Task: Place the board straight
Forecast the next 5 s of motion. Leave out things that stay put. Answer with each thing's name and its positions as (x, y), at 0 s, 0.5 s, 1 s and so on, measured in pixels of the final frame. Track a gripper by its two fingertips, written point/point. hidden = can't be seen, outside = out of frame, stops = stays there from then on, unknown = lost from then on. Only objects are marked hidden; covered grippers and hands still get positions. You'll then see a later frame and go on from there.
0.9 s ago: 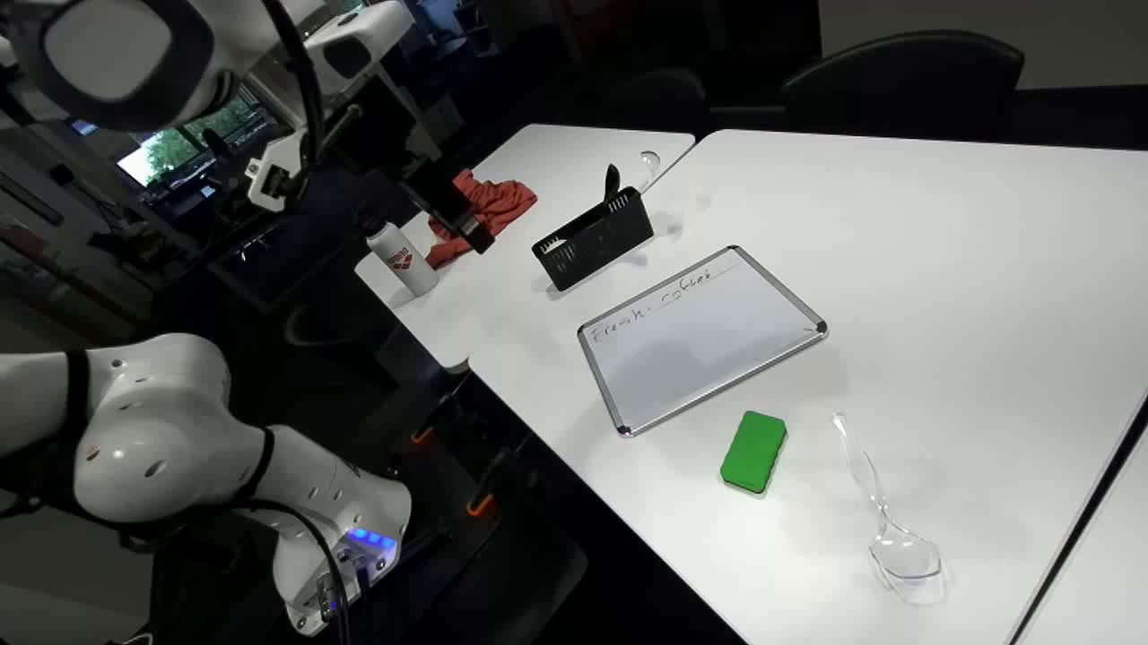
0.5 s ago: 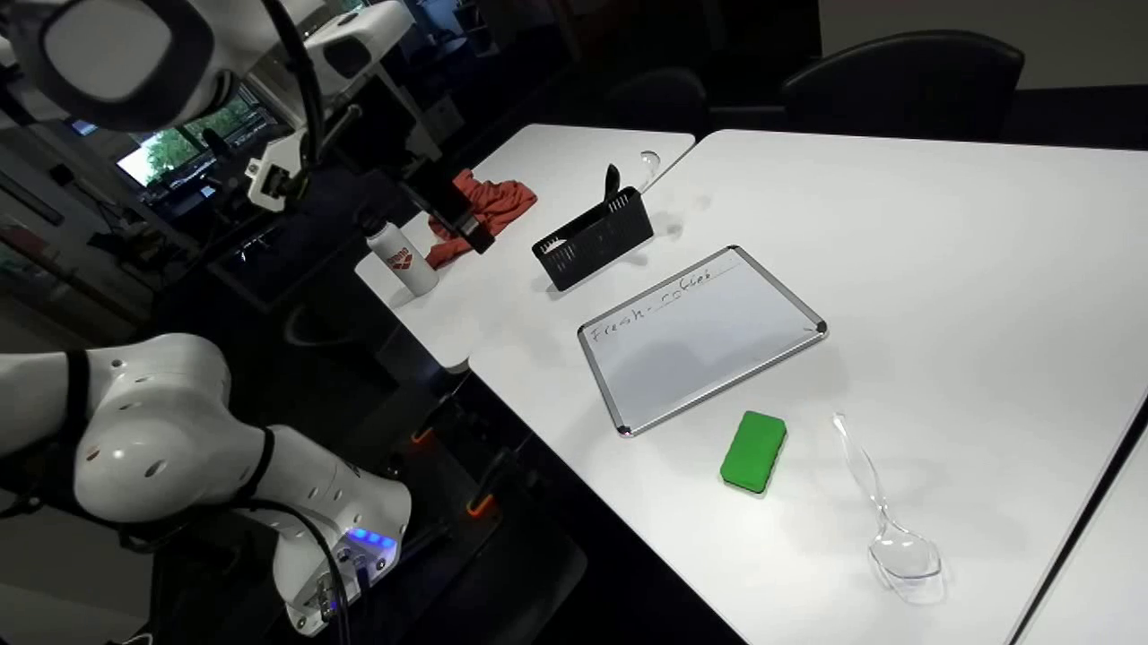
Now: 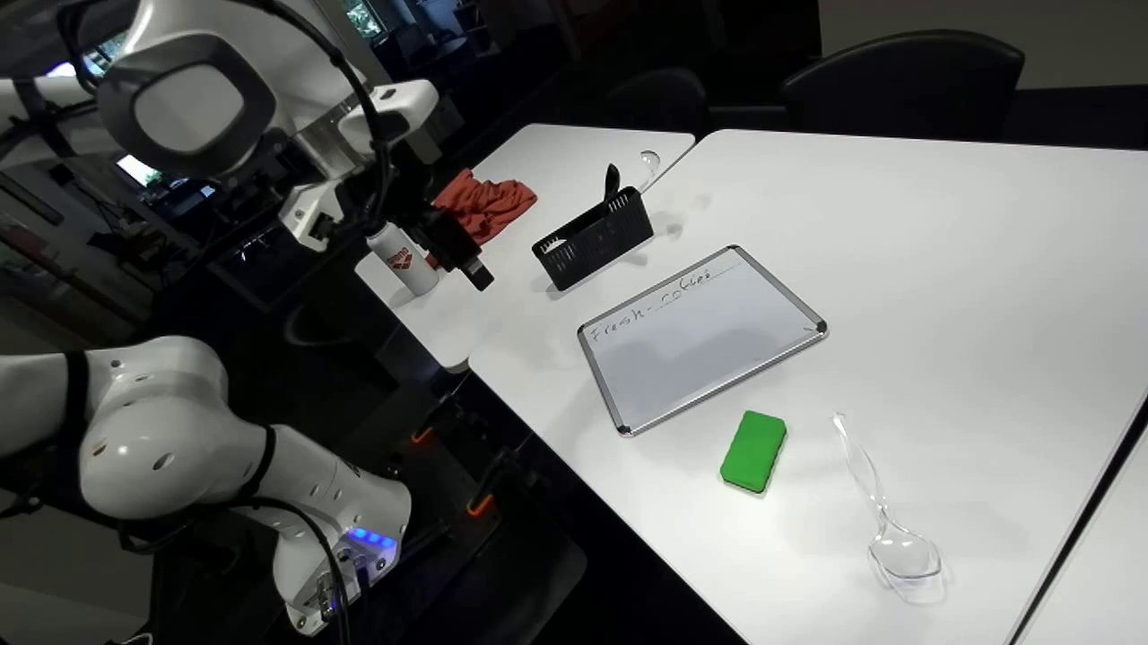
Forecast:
small whiteboard: (694, 335) (694, 335) (694, 335) (694, 335) (694, 335) (694, 335) (695, 335) (698, 336) (702, 336) (708, 338) (718, 339)
gripper: (488, 281)/(457, 266) (515, 305)/(485, 290) (531, 316)/(503, 300) (529, 317)/(509, 304) (538, 331)/(533, 327) (550, 338)/(550, 337) (560, 338)/(559, 337) (568, 343)/(568, 343) (577, 340)/(577, 340) (598, 331)/(598, 331) (625, 315)/(625, 315)

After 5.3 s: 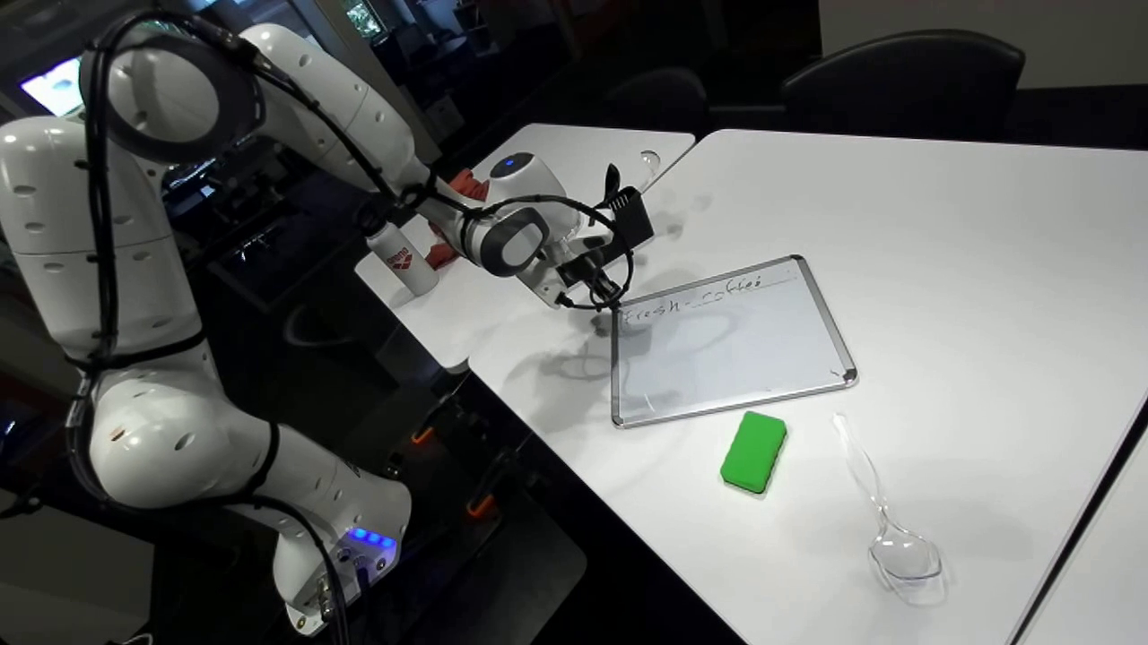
small whiteboard: (723, 340) (723, 340) (723, 340) (723, 340) (727, 342) (739, 349) (754, 359) (769, 381) (780, 405) stops
green eraser: (753, 453) (753, 453) (753, 453) (753, 453) (753, 454) (754, 461) (751, 481) (728, 512) (704, 538) stops
clear plastic serving spoon: (886, 518) (886, 518) (886, 518) (886, 518) (886, 518) (891, 527) (899, 551) (892, 563) (886, 577) stops
gripper: (616, 307)/(616, 307) (579, 316)/(578, 316) (585, 327)/(585, 327) (597, 328)/(597, 328) (610, 330)/(610, 330) (626, 324)/(626, 324) (641, 323)/(641, 323) (668, 324)/(668, 324) (690, 325)/(690, 325) (664, 287)/(663, 286) (615, 269)/(614, 269)

